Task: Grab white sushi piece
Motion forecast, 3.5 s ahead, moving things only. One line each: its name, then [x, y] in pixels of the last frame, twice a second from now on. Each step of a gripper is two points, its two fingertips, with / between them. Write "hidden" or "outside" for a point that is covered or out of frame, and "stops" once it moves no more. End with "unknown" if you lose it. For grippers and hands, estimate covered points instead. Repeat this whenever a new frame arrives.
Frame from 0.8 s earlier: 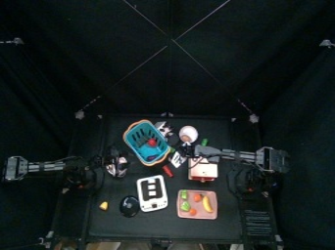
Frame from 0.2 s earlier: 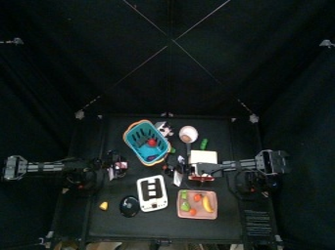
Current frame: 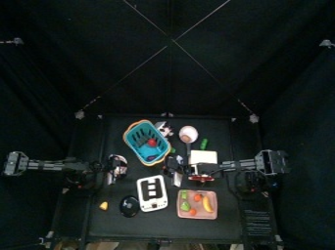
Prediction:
left gripper: [128, 163]/[128, 173] [135, 170]/[134, 181] [144, 172]/[144, 183] [151, 173]/[150, 184] [151, 173]/[151, 184] [152, 173]/[152, 184] stops
right gripper: [165, 160]/[162, 170] [169, 156]/[167, 166] [173, 159]/[172, 169] [176, 160]/[175, 170] stops

